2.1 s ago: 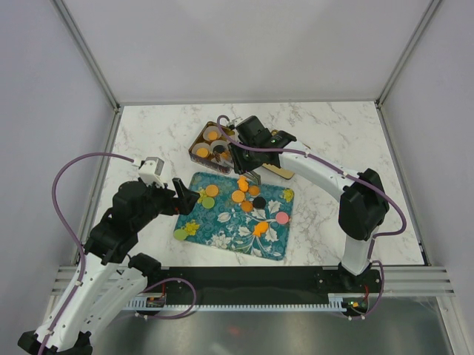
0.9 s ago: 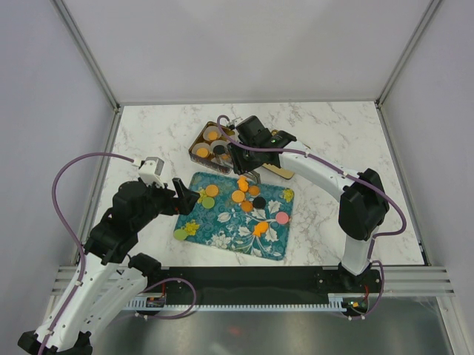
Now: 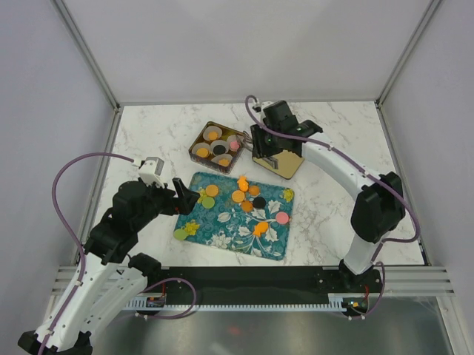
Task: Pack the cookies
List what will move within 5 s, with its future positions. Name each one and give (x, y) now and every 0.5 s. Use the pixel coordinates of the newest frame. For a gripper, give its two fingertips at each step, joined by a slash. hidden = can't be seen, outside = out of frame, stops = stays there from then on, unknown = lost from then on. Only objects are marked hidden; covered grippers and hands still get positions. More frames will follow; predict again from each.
metal tongs: (257, 150) (317, 159) (339, 171) (339, 175) stops
Santa tin lid with gold inside: (281, 154) (281, 154) (281, 154) (281, 154) (279, 153) (277, 152) (276, 152) (274, 155) (274, 144) (262, 145) (254, 149)
robot's left gripper: (175, 191)/(198, 193) (176, 191)/(199, 194) (178, 192)/(200, 195) (178, 192)/(200, 195) (178, 192)/(201, 195) (177, 192)/(200, 194) (178, 192)/(201, 194) (194, 191)/(214, 191) (216, 174)/(234, 171) (229, 148)/(247, 145) (238, 147)/(247, 144)
robot's right gripper: (254, 154)/(263, 152) (328, 151)/(338, 155) (329, 172)/(343, 179) (333, 166)/(351, 177) (306, 157)/(318, 163) (299, 156)/(308, 161) (293, 155)/(301, 158) (297, 159)/(297, 159) (302, 148)/(302, 148) (284, 147)/(284, 147) (276, 152)/(276, 152)

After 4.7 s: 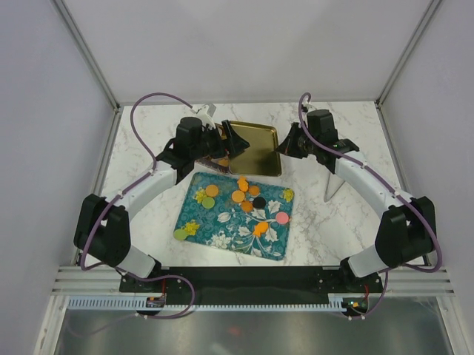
Santa tin lid with gold inside: (253, 149) (254, 150) (254, 152) (251, 154) (247, 157) (245, 161) (245, 161) (246, 157) (248, 148) (242, 128) (232, 113)
robot's left gripper: (232, 147)/(248, 144) (238, 148)/(247, 146) (237, 145)/(244, 144) (235, 151)/(238, 150) (231, 153)/(233, 152) (229, 156)/(231, 155) (228, 157)/(231, 156) (227, 153)/(229, 152) (219, 149)/(232, 142) (183, 114)/(195, 103) (178, 130)/(181, 127)
robot's right gripper: (278, 150)/(278, 150) (277, 153)/(277, 153) (277, 153)/(277, 153) (275, 150)/(283, 151) (242, 180)/(261, 164) (237, 200)/(249, 181) (243, 184)/(252, 168) (243, 174)/(247, 168) (247, 167)/(249, 165) (241, 156)/(243, 153) (236, 117)/(238, 116)

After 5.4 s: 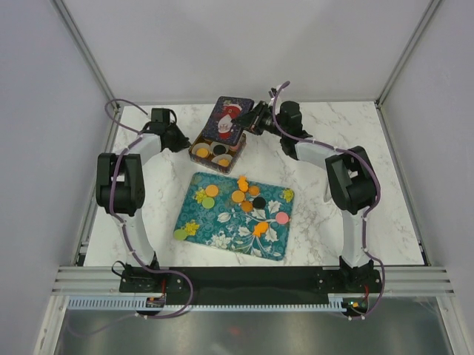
Santa tin lid with gold inside: (227, 120) (227, 120) (228, 126) (228, 135) (228, 141) (229, 144) (231, 146) (234, 146) stops
square cookie tin with paper cups: (218, 147) (226, 150) (232, 151) (233, 152) stops
round orange cookie: (224, 162) (235, 164) (243, 164) (245, 164) (245, 164) (245, 164) hidden hidden hidden hidden hidden
robot's left gripper: (189, 145)/(190, 144) (204, 159)/(205, 159) (190, 155)/(193, 152) (182, 145)/(193, 135) (201, 147)/(211, 137) (206, 150)/(216, 140) (208, 150)/(219, 140) (211, 150)/(221, 141) stops
robot's right gripper: (233, 121)/(234, 122) (238, 114)/(238, 115) (239, 124)/(239, 126) (237, 136)/(237, 137) (237, 141)/(237, 142) (238, 143)/(238, 144) (243, 143)/(244, 148) (255, 144)/(256, 150) (259, 150)/(263, 155) (259, 150)/(266, 157) (252, 152)/(259, 158)

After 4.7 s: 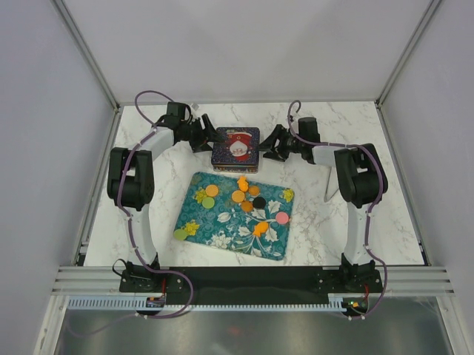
robot's right gripper: (256, 149)/(264, 156) (253, 153)/(259, 158) (251, 154)/(259, 158) (255, 147)/(265, 153) (252, 126)/(262, 133) (253, 130)/(259, 136) (256, 138)/(261, 144) (261, 135)/(268, 143) (260, 122)/(260, 122) (251, 139)/(251, 139) (253, 135)/(253, 135)

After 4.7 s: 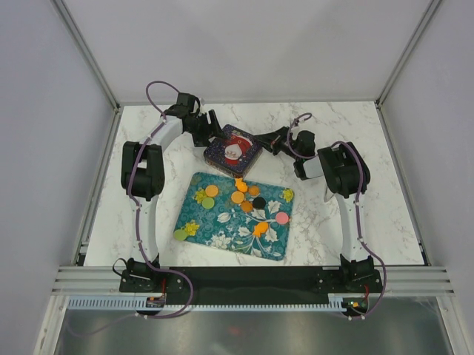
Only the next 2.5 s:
robot's left gripper: (212, 146)/(226, 139) (212, 146)/(226, 139) (212, 146)/(226, 139) (212, 144)/(226, 137) (203, 119)/(219, 113) (200, 165)/(217, 164)
robot's right gripper: (254, 138)/(254, 138) (249, 119)/(249, 119) (247, 135)/(247, 135) (246, 129)/(246, 129) (252, 102)/(261, 109) (287, 137)/(305, 140)

